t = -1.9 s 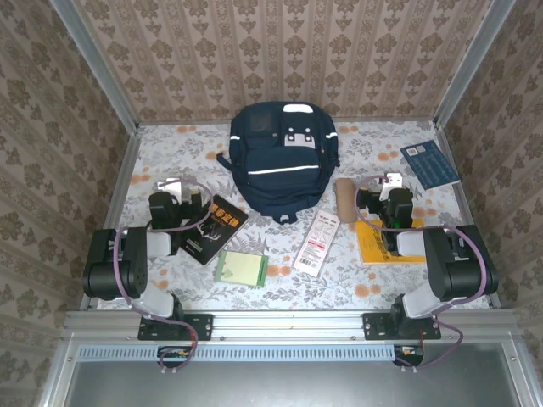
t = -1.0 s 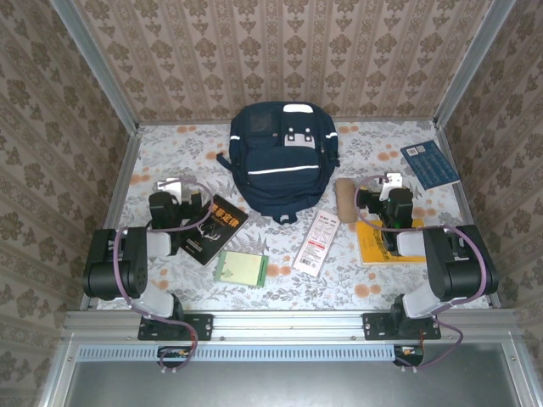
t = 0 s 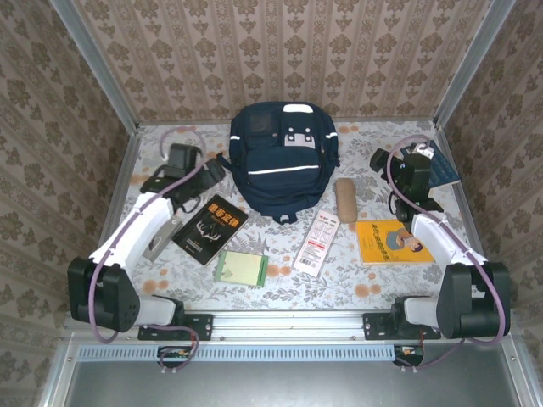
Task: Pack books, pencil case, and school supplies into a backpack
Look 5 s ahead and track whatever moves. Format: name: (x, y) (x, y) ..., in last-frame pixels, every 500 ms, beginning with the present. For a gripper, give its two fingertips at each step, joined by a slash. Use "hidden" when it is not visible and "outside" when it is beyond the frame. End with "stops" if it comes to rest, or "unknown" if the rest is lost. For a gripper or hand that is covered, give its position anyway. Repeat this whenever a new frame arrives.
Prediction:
navy backpack: (283, 159) (283, 159) (283, 159) (278, 162) (273, 165) (267, 170) (262, 173) (261, 172) (261, 170) stops
black book with orange title: (210, 229) (210, 229) (210, 229) (210, 230) (205, 233) (194, 240) (185, 245) (184, 245) (183, 245) stops
grey notebook with pen: (155, 234) hidden hidden hidden hidden hidden hidden (144, 232) hidden hidden hidden
left gripper: (216, 160)/(223, 176) (273, 177)/(278, 190) (270, 195)/(261, 211) (263, 196)/(256, 213) (254, 191)/(246, 207) (241, 178)/(232, 192) (238, 171)/(227, 185) (272, 189)/(256, 215) (276, 194)/(259, 220) (271, 196)/(256, 220) (266, 198)/(252, 220)
right gripper: (378, 151)/(372, 167) (358, 153)/(354, 169) (338, 144)/(333, 158) (330, 148)/(327, 158) (322, 155)/(321, 162) (314, 164)/(312, 172) (307, 172)/(305, 180) (305, 171)/(303, 178) (308, 167)/(306, 174) (312, 163)/(310, 170) (316, 159)/(314, 165)

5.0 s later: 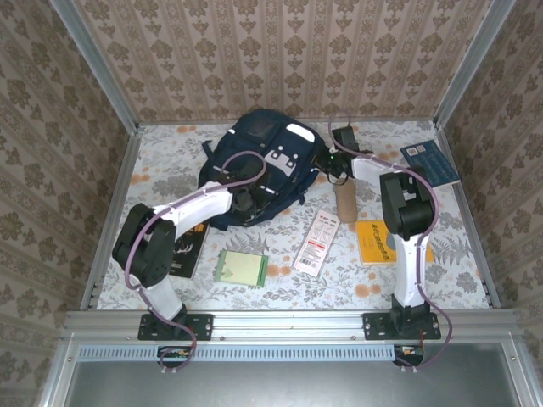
navy backpack: (261, 166) (276, 158) (280, 156) (276, 158) (272, 160) (270, 161) (270, 161) (270, 162) (271, 162) (268, 161) (266, 161)
left gripper: (266, 198)/(252, 220) (257, 186)/(246, 197) (258, 184)/(254, 192) (267, 189)/(271, 198) (276, 195)/(288, 204) (278, 192)/(293, 201) (276, 189)/(290, 198) (273, 190)/(287, 198) (270, 190)/(283, 198) (271, 192)/(285, 199) (273, 193)/(286, 201)
right gripper: (316, 159)/(314, 165) (326, 160)/(324, 167) (328, 159)/(328, 167) (326, 157)/(327, 165) (323, 154)/(325, 163) (321, 153)/(324, 162) (321, 153)/(325, 162) (321, 153)/(325, 162) (322, 153)/(326, 163) (314, 162)/(322, 175) (306, 171)/(317, 188)

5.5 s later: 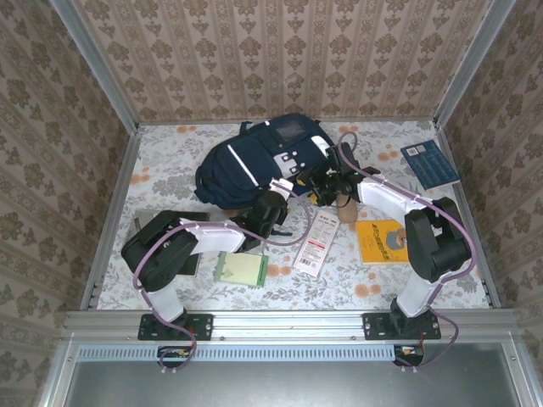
left gripper: (275, 195)/(288, 203) (273, 195)/(287, 205) (264, 203)/(277, 211) (264, 204)/(279, 211) (264, 206)/(279, 214) (263, 203)/(281, 212) (260, 197)/(278, 206) (261, 191)/(279, 201) (263, 188)/(280, 197) (261, 186)/(277, 196) (257, 189)/(270, 198)
right gripper: (299, 180)/(313, 200) (296, 189)/(302, 199) (294, 182)/(303, 196) (295, 187)/(306, 201) (294, 177)/(301, 188) (292, 169)/(299, 178) (290, 166)/(297, 175) stops

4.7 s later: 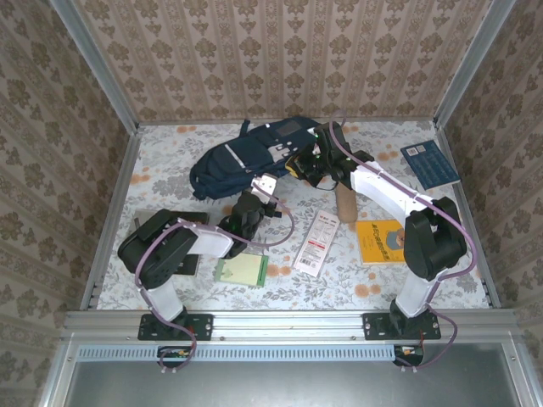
navy backpack: (255, 158) (257, 158) (257, 158) (257, 158) (257, 158) (261, 158) (268, 158) (273, 158) (277, 159) (282, 159) (283, 159)
left gripper: (260, 186)/(276, 196) (255, 191)/(266, 199) (262, 191)/(271, 197) (272, 189)/(282, 195) (274, 187)/(285, 193) (260, 190)/(271, 197) (237, 196)/(248, 202) (230, 199)/(239, 206) (246, 199)/(250, 209) (263, 199)/(261, 212) (272, 201)/(267, 215)
right gripper: (286, 165)/(293, 174) (289, 168)/(296, 176) (289, 167)/(295, 175) (288, 165)/(295, 173) (288, 165)/(295, 173) (293, 165)/(300, 174) (301, 166)/(308, 175) (308, 167)/(317, 178) (313, 167)/(327, 184) (318, 166)/(336, 191) (320, 167)/(341, 194)

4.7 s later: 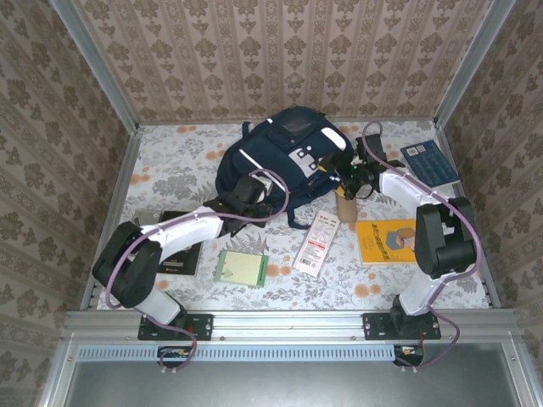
navy backpack: (283, 159) (283, 159) (283, 159) (282, 159) (281, 159) (285, 160) (290, 161) (296, 161) stops
left gripper: (270, 198)/(266, 214) (273, 202)/(269, 215) (277, 206)/(271, 217) (273, 204)/(269, 215) (270, 202)/(266, 212) (275, 202)/(271, 211) (276, 202)/(273, 210) (264, 194)/(261, 201) (277, 190)/(273, 201) (296, 209)/(293, 217) (295, 204)/(293, 213)
right gripper: (320, 166)/(340, 193) (321, 167)/(341, 194) (322, 168)/(342, 195) (314, 172)/(332, 196) (306, 176)/(323, 197) (294, 189)/(307, 205) (293, 197)/(302, 207) (308, 191)/(314, 199) (316, 187)/(322, 195) (311, 183)/(316, 191) (308, 183)/(314, 191)

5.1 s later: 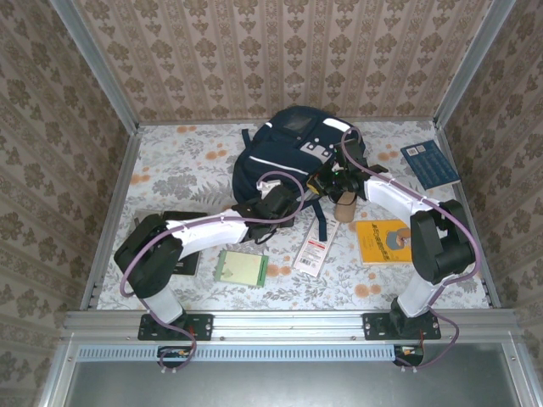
left gripper: (295, 203)/(293, 212) (295, 202)/(293, 210) (296, 199)/(294, 208) (282, 196)/(279, 204) (272, 194)/(269, 202) (281, 198)/(278, 206) (289, 201)/(287, 210) (295, 203)/(292, 213) (296, 203)/(293, 212) (297, 203)/(294, 211) (274, 193)/(271, 202)
right gripper: (308, 183)/(314, 191) (307, 182)/(313, 190) (306, 181)/(312, 189) (308, 181)/(315, 188) (312, 179)/(319, 187) (321, 173)/(332, 184) (330, 167)/(345, 182) (333, 168)/(349, 184) (327, 178)/(340, 193) (320, 189)/(330, 202) (328, 183)/(335, 192)

